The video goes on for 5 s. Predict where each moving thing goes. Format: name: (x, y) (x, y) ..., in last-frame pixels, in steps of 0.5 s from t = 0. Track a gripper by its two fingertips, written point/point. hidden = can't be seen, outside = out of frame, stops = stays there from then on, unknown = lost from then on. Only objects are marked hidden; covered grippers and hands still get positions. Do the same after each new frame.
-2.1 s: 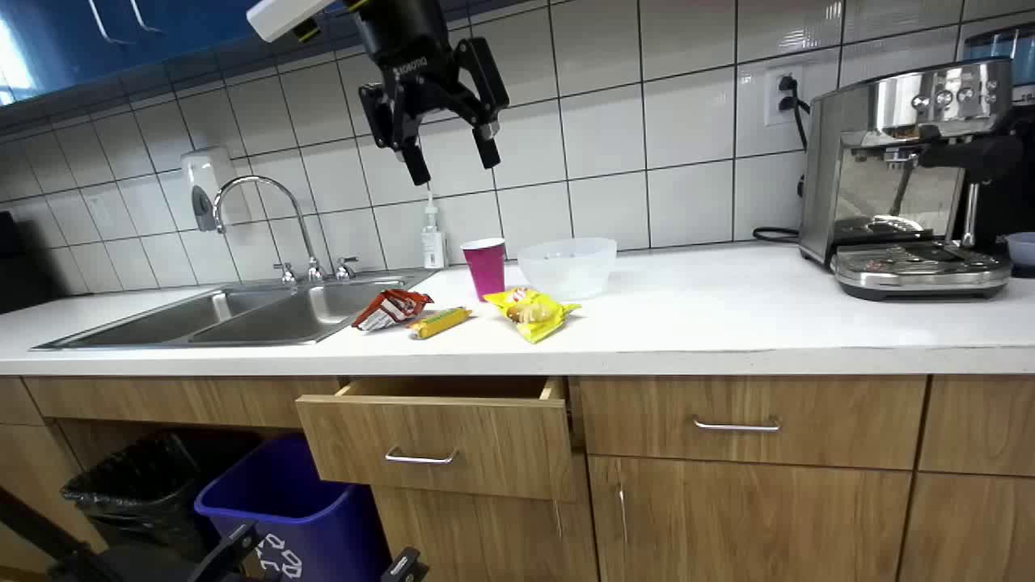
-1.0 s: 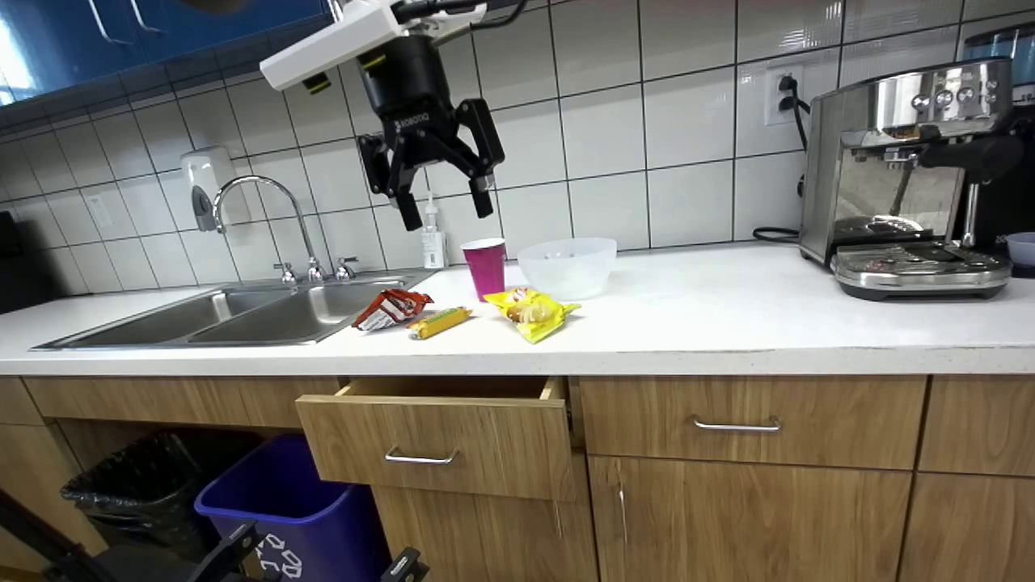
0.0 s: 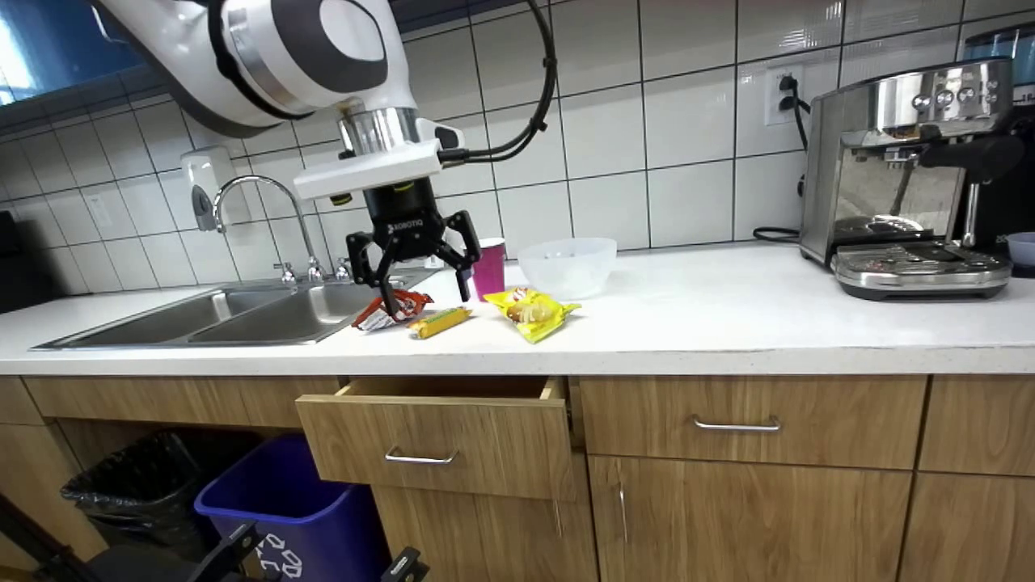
gripper: (464, 301)/(397, 315) (457, 339)/(393, 348) (454, 361)/(394, 369) (455, 376)/(398, 384) (457, 387)/(401, 395) (459, 388)/(405, 395) (461, 396)/(407, 402) (461, 399)/(408, 403) (459, 404)/(406, 406) (452, 412)/(398, 414) (442, 422)/(386, 422)

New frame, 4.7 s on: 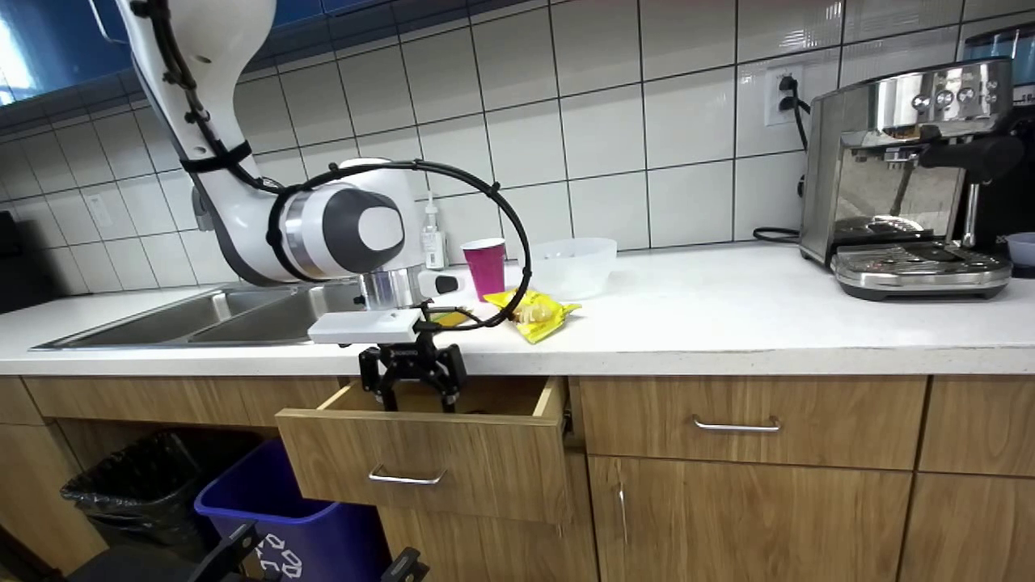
gripper: (448, 418)/(393, 418) (435, 426)/(377, 426) (404, 446)/(341, 445) (394, 438)/(329, 437) (396, 408)/(331, 409) (412, 376)/(351, 378) (441, 335)/(383, 337) (480, 295)/(425, 298) (516, 275)/(464, 280) (544, 269)/(494, 277) (554, 275)/(505, 282)

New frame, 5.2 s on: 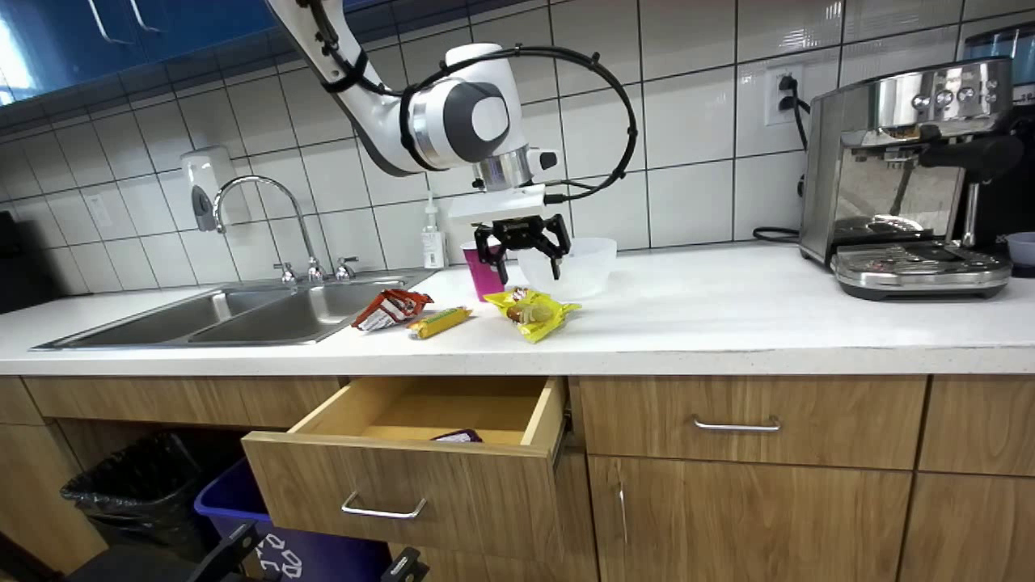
yellow chip bag: (532, 312) (532, 312) (532, 315) (529, 317) (522, 321) (514, 326) (493, 344) (484, 414) (478, 424) (471, 430) (466, 435)
gripper: (556, 279)/(508, 285) (557, 291)/(509, 297) (557, 306)/(509, 311) (556, 307)/(508, 312) (551, 313)/(502, 317) (539, 321)/(489, 325) (522, 334)/(469, 337) (499, 348)/(443, 350) (490, 339)/(432, 341) (480, 328)/(422, 332) (464, 303)/(409, 309)

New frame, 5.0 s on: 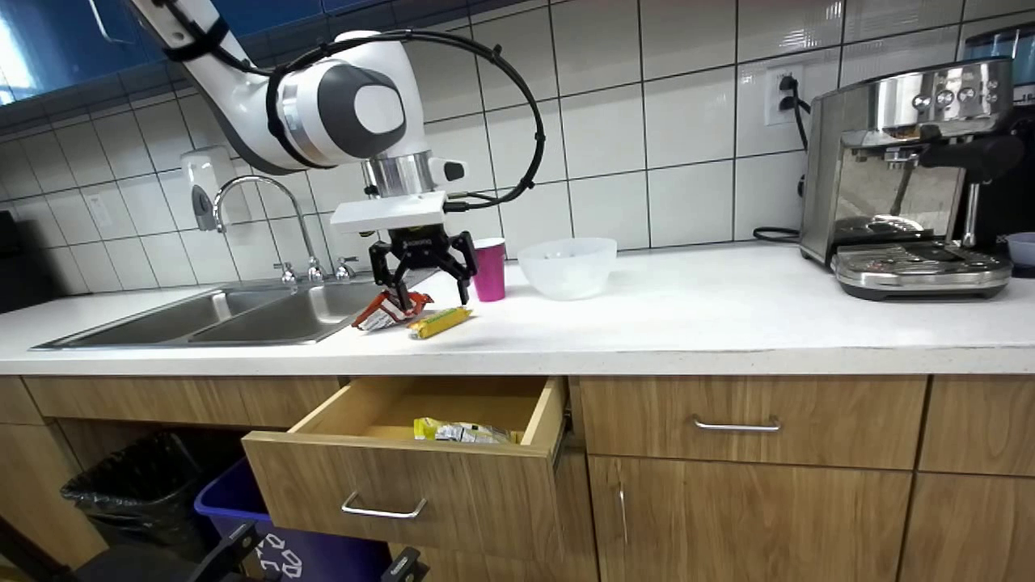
gripper: (464, 303)/(409, 309) (445, 280)/(393, 289) (436, 275)/(386, 284) (435, 275)/(385, 284) (434, 277)/(385, 286) (418, 276)/(371, 283) (426, 281)/(382, 287) (432, 288)/(391, 295) (433, 296)/(393, 303) stops

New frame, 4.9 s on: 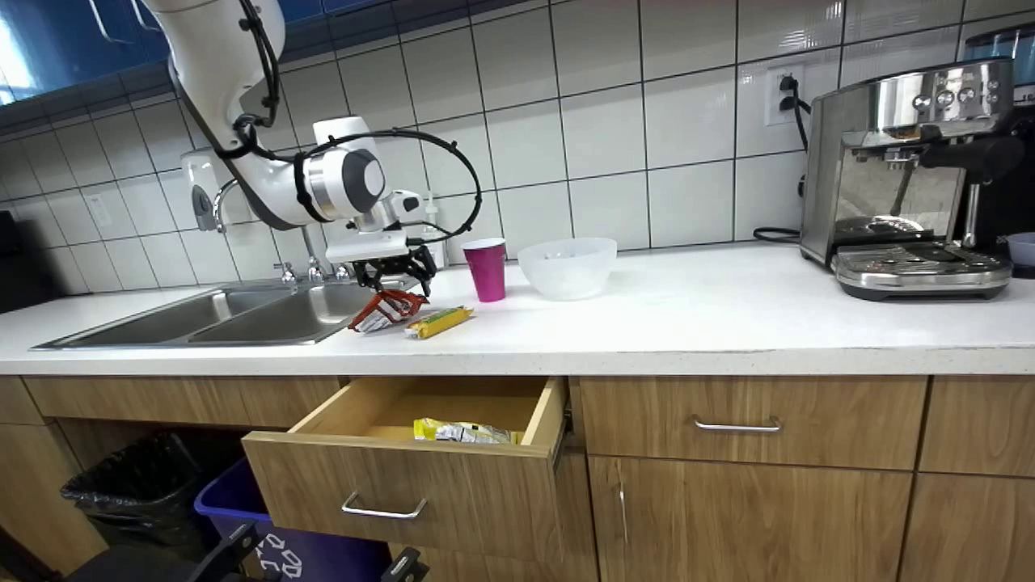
gripper: (427, 295)/(386, 302) (425, 298)/(383, 306) (421, 297)/(378, 305) (420, 302)/(376, 311) (424, 307)/(379, 316) (420, 310)/(374, 320) (411, 316)/(364, 325) (403, 315)/(354, 325) (400, 312)/(348, 323) (407, 284)/(357, 294) (413, 274)/(365, 283)

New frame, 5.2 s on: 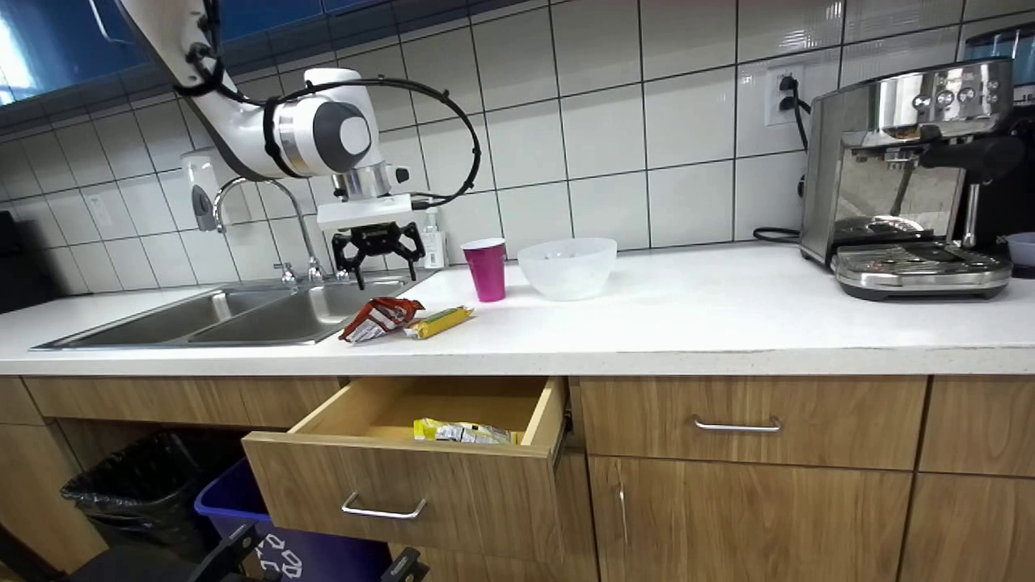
gripper: (413, 279)/(366, 289) (409, 294)/(363, 302) (408, 305)/(362, 313) (410, 306)/(365, 313) (410, 308)/(364, 317) (410, 307)/(363, 317) (412, 312)/(363, 322) (410, 315)/(360, 327) (411, 316)/(359, 329) (410, 321)/(356, 334) (398, 304)/(345, 316)

